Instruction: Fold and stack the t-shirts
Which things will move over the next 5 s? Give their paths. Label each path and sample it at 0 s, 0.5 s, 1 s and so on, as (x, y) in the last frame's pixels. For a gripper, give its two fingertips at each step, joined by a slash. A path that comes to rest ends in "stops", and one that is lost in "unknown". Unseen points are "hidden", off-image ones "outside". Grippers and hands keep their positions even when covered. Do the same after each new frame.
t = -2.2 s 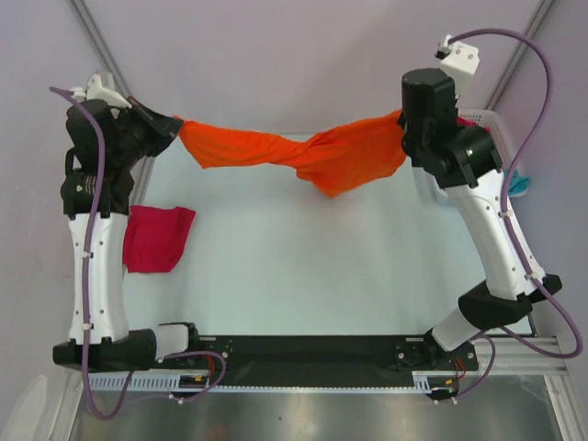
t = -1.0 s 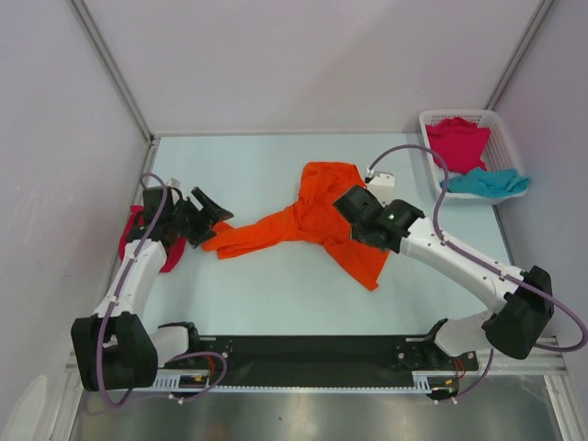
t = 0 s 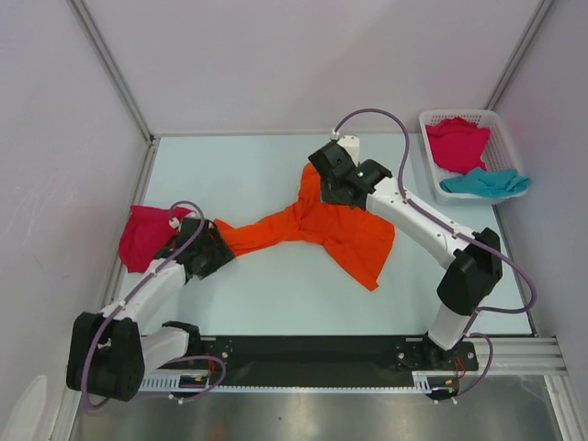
orange t-shirt: (317, 220) (317, 220) (317, 220) (317, 220) (317, 220) (316, 223) (315, 224) (309, 224) (302, 225) (294, 225) (285, 229)
robot's left gripper: (216, 268)/(233, 256) (216, 264)/(233, 254) (234, 249)/(235, 248) (233, 210)/(233, 210) (234, 216)/(234, 216) (235, 220)/(235, 220) (232, 220)/(232, 220) (232, 219)/(232, 219) (223, 218)/(223, 218) (197, 199)/(197, 199) (176, 193)/(176, 193)
robot's right gripper: (330, 195)/(344, 196) (330, 192)/(344, 193) (327, 188)/(340, 188) (322, 183)/(335, 184) (320, 184)/(332, 185) (308, 180)/(321, 180) (299, 178)/(313, 179) (311, 187)/(311, 187) (324, 173)/(324, 173) (363, 159)/(363, 159) (374, 161)/(374, 161)

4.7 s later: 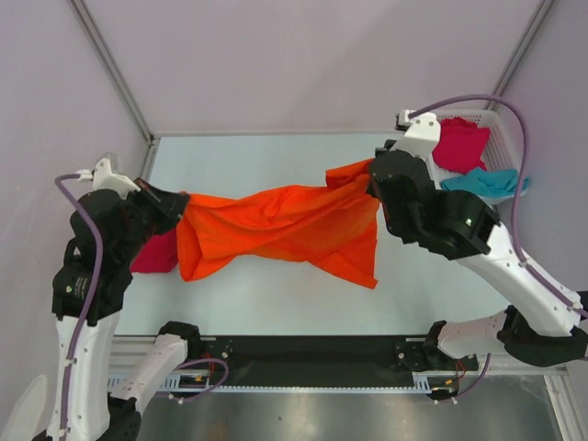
orange t-shirt: (289, 226) (284, 232) (306, 231) (307, 224) (289, 222) (282, 225) (313, 243) (338, 257) (345, 243) (353, 229) (372, 213)
robot's left gripper: (187, 194)/(187, 194) (165, 193)/(165, 193) (204, 204)/(204, 204) (192, 209)/(192, 209) (186, 205)/(186, 205) (188, 197)/(188, 197) (194, 194)/(194, 194) (192, 198)/(192, 198) (191, 201)/(191, 201) (198, 200)/(198, 200) (231, 166)/(231, 166)
robot's right gripper: (379, 162)/(379, 162) (368, 156)/(368, 156) (374, 150)/(374, 150) (338, 166)/(338, 166) (331, 123)/(331, 123) (340, 157)/(340, 157) (403, 197)/(403, 197) (388, 272)/(388, 272) (387, 265)/(387, 265) (450, 178)/(450, 178) (477, 158)/(477, 158)

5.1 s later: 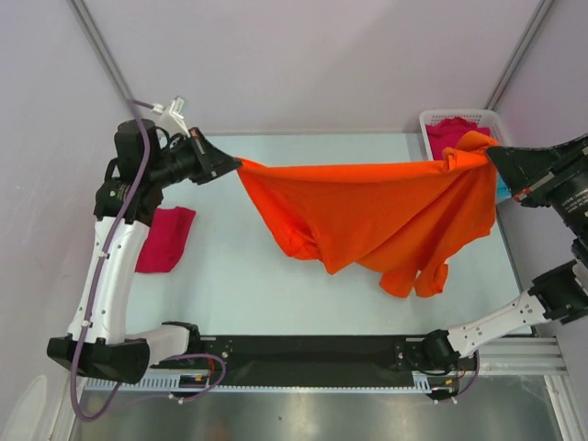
orange t-shirt: (379, 209) (350, 209) (320, 209) (341, 192) (366, 173) (362, 167) (370, 148) (363, 136) (347, 134) (324, 169) (313, 205)
robot's left gripper: (239, 162)/(239, 162) (235, 168)/(235, 168) (230, 177)/(230, 177) (229, 179)/(229, 179) (230, 175)/(230, 175) (221, 175)/(221, 175) (220, 173)/(220, 173) (214, 171)/(214, 171) (213, 172)/(213, 172) (203, 180)/(203, 180) (197, 197)/(197, 197)
robot's right gripper: (485, 147)/(485, 147) (430, 137)/(430, 137) (396, 122)/(396, 122) (467, 115)/(467, 115) (494, 85)/(494, 85) (484, 72)/(484, 72) (513, 43)/(513, 43) outside (448, 35)/(448, 35) (426, 119)/(426, 119) (418, 154)/(418, 154)

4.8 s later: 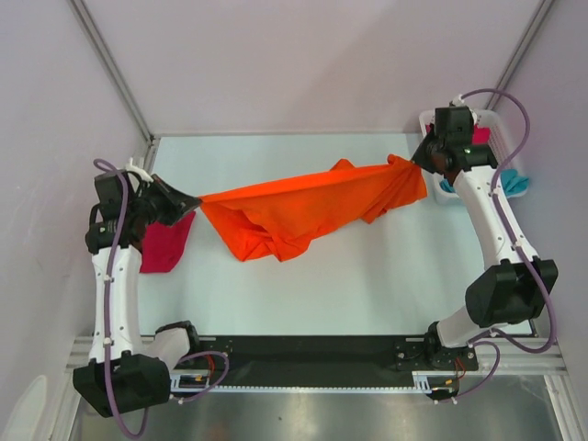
orange t-shirt: (309, 204) (322, 206) (334, 208) stops
robot's left gripper: (198, 200)/(198, 200) (193, 218)/(204, 202) (265, 226)/(277, 220) (296, 239)/(299, 239) (287, 240)/(288, 240) (282, 247)/(283, 247) (275, 245)/(288, 243) (272, 241)/(283, 239) (278, 247)/(288, 245) (283, 241)/(293, 240) (287, 238)/(296, 237)
robot's right gripper: (419, 160)/(419, 160) (405, 154)/(405, 154) (389, 150)/(389, 150) (370, 162)/(370, 162) (379, 163)/(379, 163) (381, 167)/(381, 167) (381, 168)/(381, 168) (383, 168)/(383, 168) stops

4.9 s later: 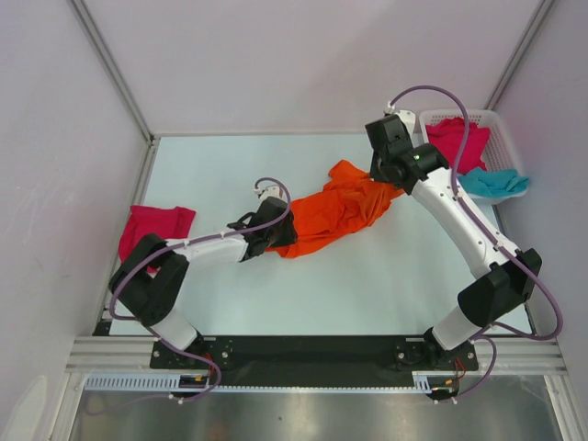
orange t-shirt: (335, 208) (336, 208) (339, 207) (338, 201) (313, 197) (313, 204) (303, 208) (300, 211) (311, 214) (316, 212) (318, 211)
robot's left gripper: (287, 236)/(297, 235) (288, 240)/(295, 239) (293, 242)/(293, 242) (282, 180)/(282, 180) (197, 173)/(197, 173) (172, 177)/(172, 177) (136, 177)/(136, 177) (164, 168)/(164, 168) (204, 175)/(204, 175) (187, 148)/(200, 139) (182, 182)/(203, 168)
robot's right gripper: (384, 173)/(384, 173) (386, 172)/(386, 172) (395, 176)/(395, 176) (406, 174)/(406, 174) (428, 170)/(428, 170) (445, 150)/(445, 150) (435, 145)/(435, 145) (410, 152)/(410, 152) (386, 144)/(386, 144) (384, 142)/(391, 143) (383, 163)/(402, 165)

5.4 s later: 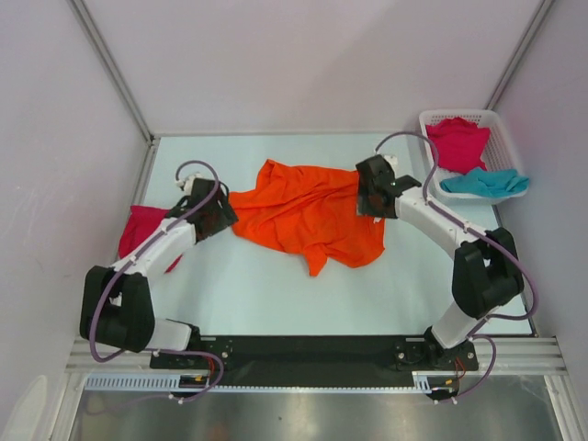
orange t-shirt: (318, 211) (318, 211) (318, 211) (319, 211) (319, 212) (310, 218) (301, 223) (297, 225) stops
robot's left gripper: (210, 230)/(231, 218) (223, 248)/(244, 238) (229, 246)/(249, 236) (248, 234)/(261, 226) (262, 233)/(262, 233) (214, 163)/(214, 163) (236, 196)/(236, 196) (231, 206)/(247, 198) (223, 231)/(242, 221) (219, 238)/(237, 227) (207, 240)/(224, 228)
robot's right gripper: (366, 212)/(385, 213) (364, 241)/(381, 243) (360, 248)/(375, 249) (365, 253)/(365, 253) (365, 246)/(365, 246) (374, 223)/(374, 223) (387, 214)/(387, 214) (364, 216)/(377, 216) (350, 241)/(363, 240) (337, 261)/(350, 260) (331, 268)/(345, 267)

